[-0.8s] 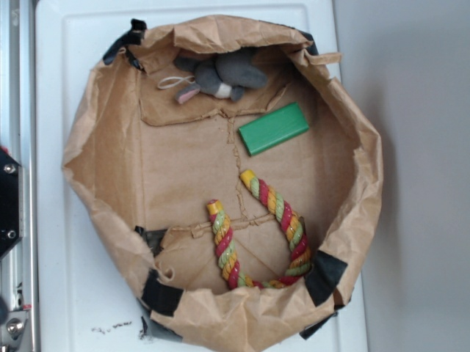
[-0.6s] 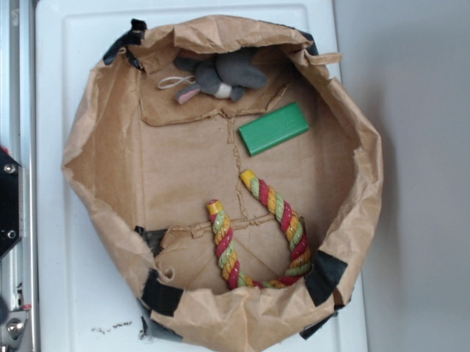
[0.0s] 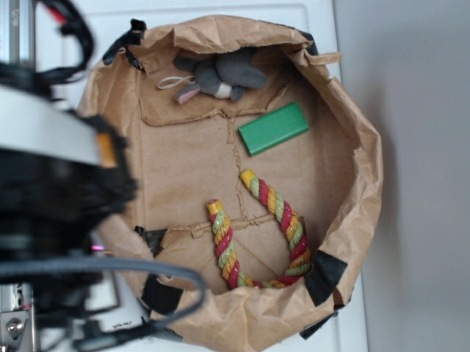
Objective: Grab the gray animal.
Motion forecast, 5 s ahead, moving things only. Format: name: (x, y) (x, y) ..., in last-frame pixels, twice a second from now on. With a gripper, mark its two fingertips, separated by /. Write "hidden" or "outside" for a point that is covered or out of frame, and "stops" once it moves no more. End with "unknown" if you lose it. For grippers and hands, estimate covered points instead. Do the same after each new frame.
gray plush animal: (220, 75) hidden hidden hidden (222, 82) (220, 80) (215, 82) (213, 84) stops
robot's right gripper: (93, 183)/(106, 294) (197, 152)/(222, 251) (227, 152)/(254, 243) (275, 155)/(301, 225) (288, 118)/(315, 178) (290, 111)/(319, 169) (265, 105)/(293, 167) (263, 84)/(289, 146) (250, 72)/(271, 136) (235, 57)/(252, 125) (234, 60)/(251, 123)

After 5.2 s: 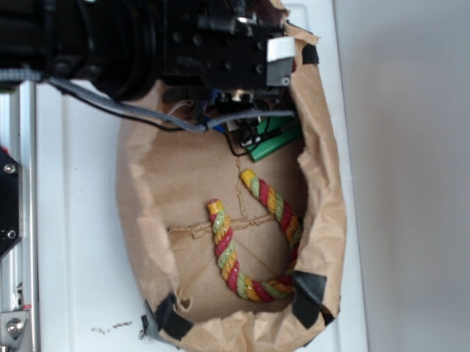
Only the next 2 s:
gray plush animal: (211, 88) (210, 97) (209, 103) (209, 101) (203, 107)
robot's right gripper: (233, 65)/(249, 127) (220, 74)/(231, 135) (226, 89)/(233, 124) (228, 91)/(235, 118) (215, 93)/(222, 118)

